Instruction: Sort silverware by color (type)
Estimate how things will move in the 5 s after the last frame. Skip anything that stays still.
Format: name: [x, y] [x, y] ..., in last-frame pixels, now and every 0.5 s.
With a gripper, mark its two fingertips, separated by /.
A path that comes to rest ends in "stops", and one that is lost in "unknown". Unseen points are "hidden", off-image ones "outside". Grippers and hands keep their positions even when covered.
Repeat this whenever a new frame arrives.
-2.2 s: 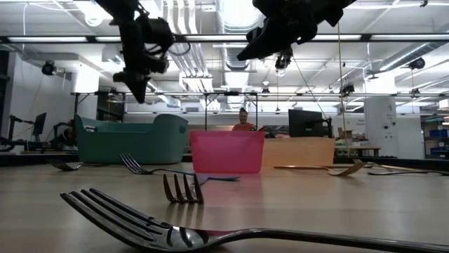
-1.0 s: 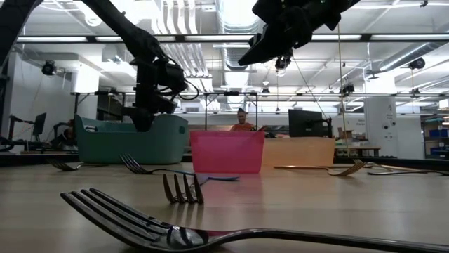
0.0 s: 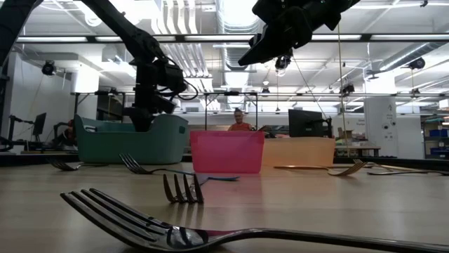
robot's left gripper: [143, 139]/[142, 139] [143, 139]/[143, 139] [149, 131]/[149, 131] [162, 119]/[161, 119] [146, 127]/[146, 126] [145, 106]/[145, 105] [118, 105]/[118, 104] [119, 118]/[119, 117] [122, 117]/[121, 116] [138, 125]/[138, 124] [147, 142]/[147, 142]

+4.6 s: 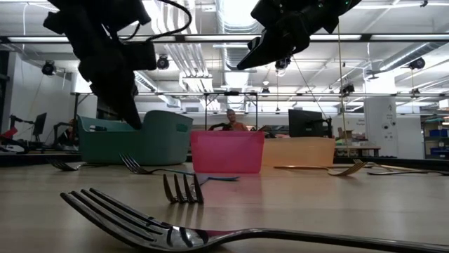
robot's left gripper: [141, 130]/[140, 130] [148, 141]/[148, 142] [163, 130]/[163, 131] [172, 128]/[172, 128] [180, 102]/[180, 102] [161, 92]/[159, 92] [138, 59]/[137, 59] [125, 57]/[124, 56] [125, 64]/[124, 64] stops
robot's right gripper: [239, 66]/[238, 67] [239, 65]/[237, 66] [238, 65]/[237, 66] [241, 69]/[239, 70] [243, 75]/[242, 77] [243, 75]/[242, 77] [236, 66]/[235, 69] [236, 67]/[236, 70] [247, 79]/[248, 83] [247, 79]/[247, 82] [250, 81]/[250, 85]

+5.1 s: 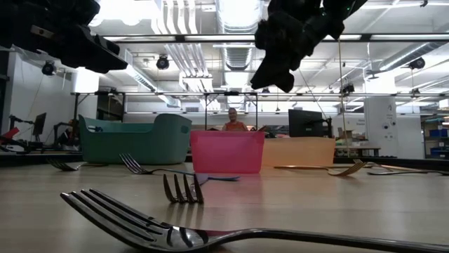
black fork: [413, 172] [413, 172] [413, 172] [413, 172] [413, 172] [413, 172] [413, 172] [413, 172] [413, 172] [409, 171] [377, 134]
robot's left gripper: [125, 67]/[124, 66] [125, 67]/[124, 66] [125, 67]/[124, 66] [129, 69]/[128, 69] [129, 69]/[128, 68] [129, 69]/[128, 68] [129, 69]/[128, 68] [129, 69]/[128, 68] [129, 68]/[128, 67] [130, 65]/[129, 65] [138, 54]/[138, 54]
robot's right gripper: [252, 83]/[252, 87] [254, 85]/[254, 88] [255, 86]/[256, 89] [305, 112]/[306, 116] [345, 139]/[346, 140] [370, 150]/[370, 151] [403, 161]/[400, 163] [421, 170]/[415, 169] [412, 177]/[408, 176] [407, 174]/[407, 174] [349, 126]/[348, 126]

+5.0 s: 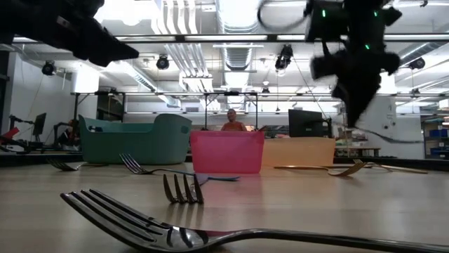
black fork: [377, 134] [327, 105] [276, 75] [265, 65] [264, 60] [263, 55] [265, 51] [266, 61] [267, 80] [281, 95] [294, 110]
robot's left gripper: [138, 54]/[138, 54] [150, 19]/[150, 19] [155, 41]/[155, 41] [150, 68]/[150, 67] [157, 51]/[157, 51] [152, 61]/[152, 61] [141, 80]/[141, 79] [139, 90]/[140, 89] stops
robot's right gripper: [349, 126]/[348, 126] [266, 62]/[266, 62] [260, 61]/[260, 61] [248, 38]/[248, 38] [245, 24]/[245, 24] [257, 48]/[258, 48] [266, 38]/[267, 38] [255, 62]/[255, 62] [254, 76]/[255, 76] [275, 96]/[275, 96] [283, 111]/[283, 111]

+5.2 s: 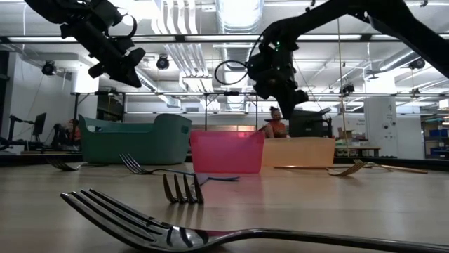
black fork: [297, 117] [297, 112] [258, 72] [218, 32] [198, 18] [191, 23] [184, 29] [180, 35] [176, 42] [170, 59] [173, 54]
robot's left gripper: [139, 86]/[140, 86] [141, 85]/[142, 85] [159, 64]/[160, 64] [167, 42]/[170, 37] [172, 41]/[176, 32] [182, 49]/[186, 40] [186, 49]/[187, 46] [184, 47]/[184, 47] [180, 50]/[180, 50] [166, 69]/[166, 69] [170, 63]/[170, 63]
robot's right gripper: [288, 119]/[288, 119] [286, 113]/[286, 113] [226, 68]/[226, 68] [205, 23]/[205, 23] [201, 15]/[201, 15] [190, 21]/[190, 21] [185, 22]/[186, 22] [185, 27]/[186, 28] [187, 34]/[193, 41] [216, 56]/[220, 59] [192, 34]/[195, 35]

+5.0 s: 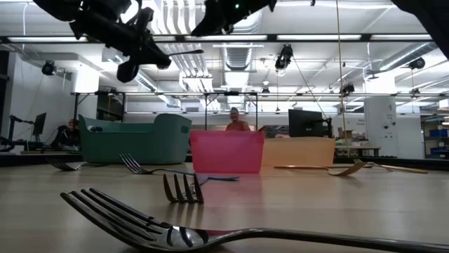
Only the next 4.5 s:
black fork: [173, 54] [179, 61] [182, 62] [188, 62] [194, 62] [201, 63] [203, 67] [214, 74] [249, 100] [295, 118]
robot's left gripper: [170, 63]/[170, 63] [175, 68]/[175, 68] [177, 69]/[177, 69] [182, 66]/[182, 66] [193, 70]/[193, 70] [193, 67]/[193, 67] [193, 68]/[193, 68] [188, 71]/[190, 64] [174, 74]/[179, 62] [172, 75]/[177, 63]
robot's right gripper: [192, 34]/[195, 35] [189, 43]/[191, 44] [193, 50]/[195, 51] [193, 48]/[193, 50] [196, 61]/[195, 62] [196, 72]/[194, 72] [195, 71]/[195, 71] [206, 81]/[206, 81] [244, 104]/[245, 104] [294, 124]/[294, 125]

